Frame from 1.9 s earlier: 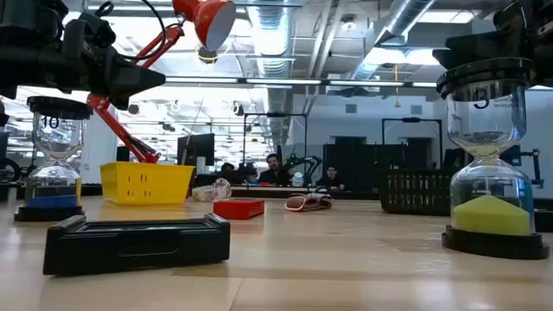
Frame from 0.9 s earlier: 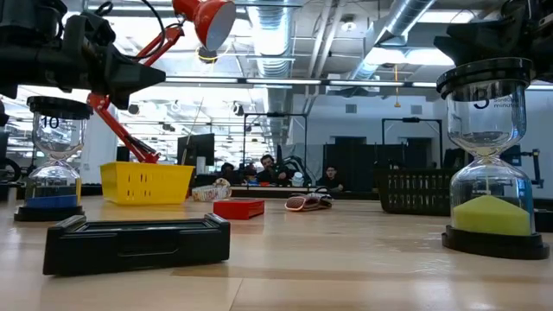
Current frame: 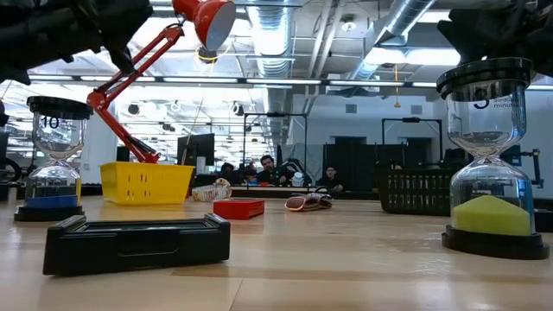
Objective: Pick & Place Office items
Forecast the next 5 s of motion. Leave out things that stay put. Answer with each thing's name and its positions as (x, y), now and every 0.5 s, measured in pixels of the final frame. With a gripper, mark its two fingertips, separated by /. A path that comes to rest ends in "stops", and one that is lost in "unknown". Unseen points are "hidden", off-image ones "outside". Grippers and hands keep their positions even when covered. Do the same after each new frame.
robot's left gripper: (153, 8)/(149, 1) outside outside (218, 6)/outside (218, 7)/outside stops
robot's right gripper: (448, 16)/(438, 25) (449, 15)/(438, 24) (455, 7)/(442, 18) outside outside outside/(378, 13) (506, 18)/(409, 64) (504, 17)/(413, 70) (529, 24)/(424, 77) (523, 32)/(419, 79) (535, 73)/(432, 110)

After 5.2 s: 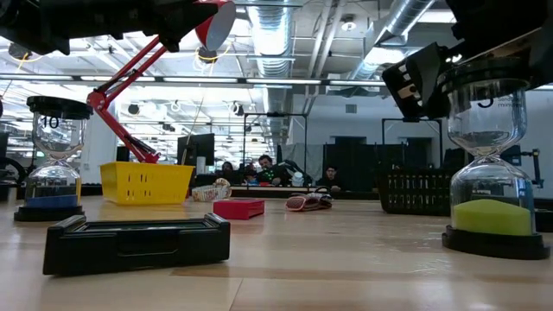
hourglass with green sand: (489, 158) (450, 161) (414, 150) (413, 98) (405, 106) (405, 143) (407, 165) (405, 174) stops
robot's right gripper: (529, 79)/(429, 113) (476, 90)/(408, 116) (421, 104)/(377, 124) (425, 40)/(397, 59) (407, 88)/(398, 96) (395, 117)/(391, 125) (396, 139)/(393, 146) (395, 144)/(393, 152) (394, 144)/(393, 151) (389, 119)/(386, 127) (384, 94)/(382, 104)

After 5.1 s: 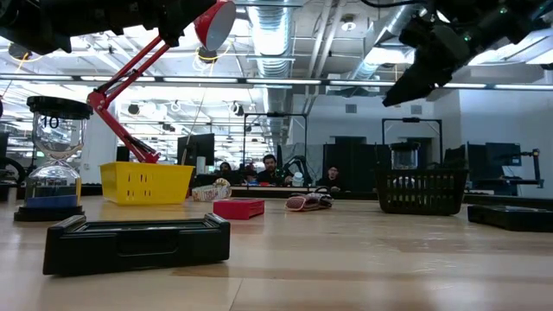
robot's left gripper: outside (217, 5)/outside (221, 12)/outside (234, 16)/outside (235, 39)/(238, 25) (253, 95)/(259, 88) (235, 159)/(244, 157) (225, 178)/(232, 178) (222, 182)/(231, 183) (219, 176)/(228, 176) (214, 187)/(224, 187)
robot's right gripper: (387, 97)/(383, 104) (397, 104)/(387, 106) (397, 85)/(394, 85) (394, 93)/(398, 95) (390, 106)/(394, 109) (386, 110)/(390, 112) (383, 101)/(387, 103) (384, 105)/(388, 107) stops

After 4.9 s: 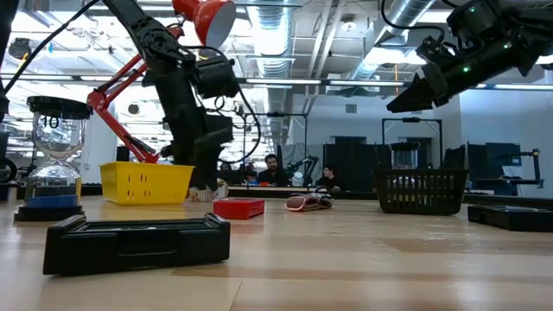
crumpled white patterned wrapper: (208, 192) (208, 193) (208, 194) (204, 178) (180, 124) (167, 146) (154, 168) (148, 185) (150, 190) stops
robot's left gripper: (206, 190)/(216, 191) (215, 190)/(225, 191) (219, 199)/(225, 200) (230, 179)/(231, 180) (198, 125)/(198, 125) (150, 170)/(151, 170) (149, 171)/(153, 172) (151, 170)/(157, 171) (173, 161)/(180, 160) (189, 153)/(196, 150) (205, 140)/(213, 136)
robot's right gripper: (386, 109)/(390, 111) (385, 106)/(388, 106) (384, 103)/(387, 104) (383, 102)/(387, 104) (387, 112)/(392, 116) (381, 99)/(384, 104) (378, 90)/(381, 95) stops

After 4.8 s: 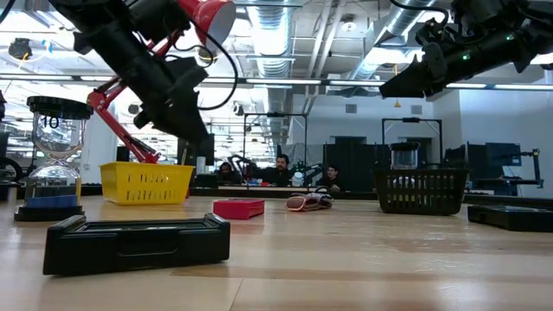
flat black case: (516, 218) (516, 218) (516, 218) (516, 218) (516, 218) (516, 218) (516, 218) (516, 218) (512, 218) (501, 201) (533, 121)
robot's left gripper: (202, 143)/(209, 140) (209, 137)/(216, 133) (222, 116)/(228, 109) (236, 78)/(240, 66) (236, 77)/(240, 65) (237, 79)/(241, 66) (237, 79)/(240, 67) (241, 78)/(245, 69) stops
robot's right gripper: (378, 90)/(381, 95) (378, 90)/(381, 95) (378, 90)/(381, 95) (378, 89)/(381, 97) (373, 53)/(374, 71) (393, 4)/(392, 40) (477, 108)/(502, 128) (504, 191)/(540, 195) (504, 235)/(543, 231) (510, 236)/(527, 234) outside

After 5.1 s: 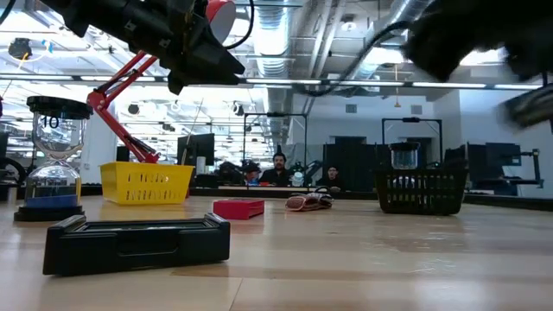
robot's right gripper: outside outside outside outside outside (477, 44)/(461, 60) (442, 65)/(440, 70) (433, 120)/(440, 121) (436, 146)/(444, 143) (441, 159)/(448, 155) (409, 160)/(415, 159)

